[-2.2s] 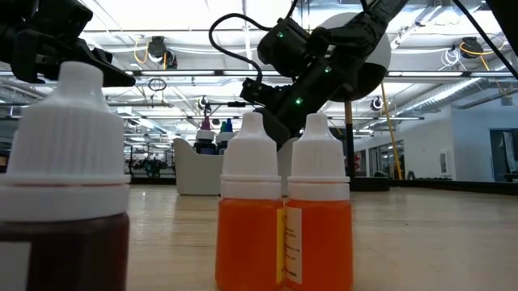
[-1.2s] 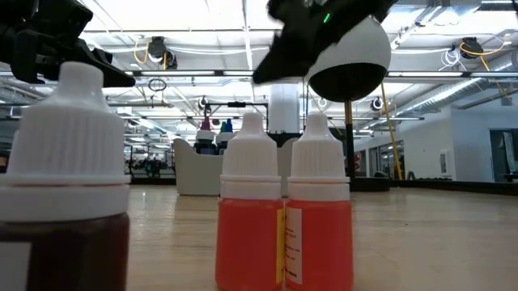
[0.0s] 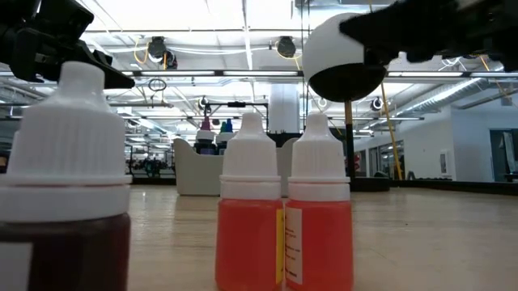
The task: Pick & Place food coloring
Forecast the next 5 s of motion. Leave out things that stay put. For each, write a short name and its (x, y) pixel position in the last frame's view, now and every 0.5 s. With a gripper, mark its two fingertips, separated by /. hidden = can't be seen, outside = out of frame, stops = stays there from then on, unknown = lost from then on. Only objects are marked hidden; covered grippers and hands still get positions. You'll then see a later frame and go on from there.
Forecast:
robot's left gripper: (136, 83)/(133, 83) (136, 84)/(133, 84) (135, 85)/(133, 85) (134, 88)/(131, 88) (133, 22)/(133, 22) outside outside outside outside outside outside
robot's right gripper: (337, 26)/(337, 27) (340, 49)/(340, 50) (344, 37)/(344, 37) (368, 51)/(368, 51) (365, 54)/(365, 54) (372, 28)/(372, 28) stops

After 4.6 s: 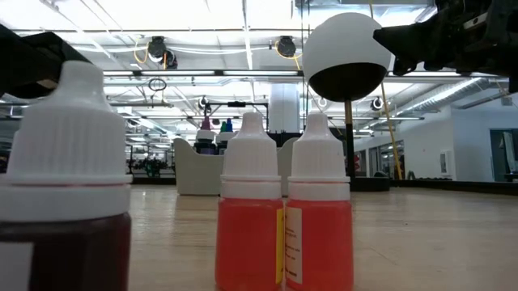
orange food coloring bottle: hidden hidden hidden hidden (13, 2) (81, 21) (194, 53) (255, 101) hidden hidden hidden
robot's left gripper: outside outside outside outside outside outside (226, 38)/(224, 35) (266, 104)/(266, 103) (268, 135)/(268, 136) (263, 143)/(263, 144) (263, 155)/(262, 156)
robot's right gripper: (372, 32)/(372, 32) (372, 32)/(372, 32) (372, 32)/(372, 32) (372, 32)/(372, 32) (372, 32)/(372, 32) (371, 35)/(371, 35) (371, 35)/(371, 35) (366, 43)/(366, 43) stops

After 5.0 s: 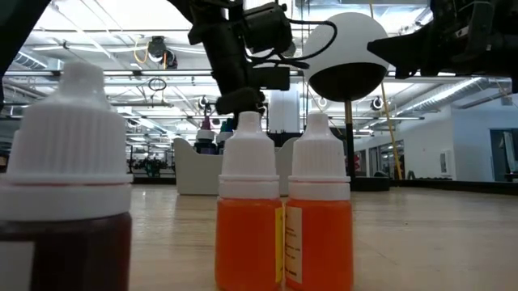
robot's left gripper: (263, 155)/(262, 156) (262, 172)/(261, 174) (263, 174)/(262, 176) (267, 152)/(265, 157) (238, 31)/(235, 29) (171, 22)/(171, 21) (158, 80)/(157, 80) (153, 91)/(153, 91) (136, 97)/(136, 97) (82, 20)/(81, 19) outside
robot's right gripper: (366, 45)/(366, 45) (366, 46)/(366, 46) (366, 46)/(366, 46) (366, 44)/(366, 44) (366, 40)/(366, 40) (366, 48)/(366, 48) (365, 50)/(365, 50) (365, 52)/(365, 52) (365, 52)/(365, 52) (365, 53)/(365, 53) (365, 58)/(365, 58)

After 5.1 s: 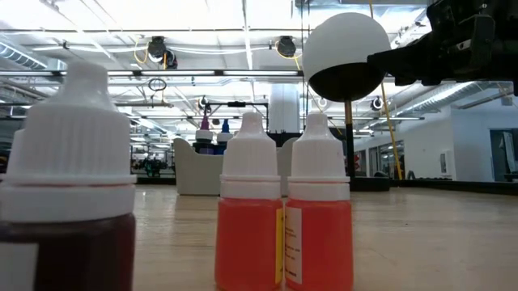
dark purple food coloring bottle: hidden hidden hidden hidden hidden hidden hidden hidden hidden (1, 63) (121, 13)

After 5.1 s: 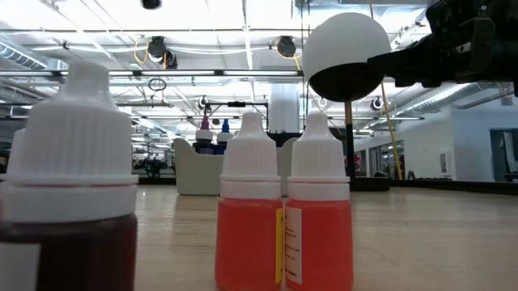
dark purple food coloring bottle: (151, 1) (231, 57) (257, 112) hidden hidden hidden hidden hidden hidden hidden hidden
robot's left gripper: outside (236, 58)/(234, 57) (261, 112)/(259, 113) (255, 151)/(253, 153) (255, 152)/(253, 153) (252, 153)/(250, 154) (251, 155)/(249, 156) (250, 163)/(248, 164) (249, 168)/(246, 170) stops
robot's right gripper: (365, 60)/(365, 60) (365, 62)/(365, 62) (365, 43)/(365, 43) (365, 43)/(365, 43) (365, 44)/(365, 44) (365, 48)/(365, 48) stops

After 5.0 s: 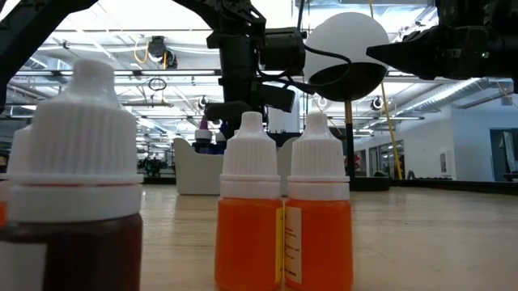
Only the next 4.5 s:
robot's left gripper: (247, 170)/(244, 171) (248, 170)/(244, 171) (246, 170)/(242, 172) (248, 157)/(240, 161) (249, 22)/(244, 19) (156, 12)/(156, 12) (138, 45)/(138, 45) (130, 58)/(130, 58) stops
robot's right gripper: (365, 50)/(365, 50) (365, 50)/(365, 50) (365, 49)/(365, 49) (365, 48)/(365, 48) (366, 41)/(366, 41) (366, 41)/(366, 41) (366, 42)/(366, 42) (365, 46)/(365, 46) (363, 48)/(363, 48) (309, 14)/(309, 14)

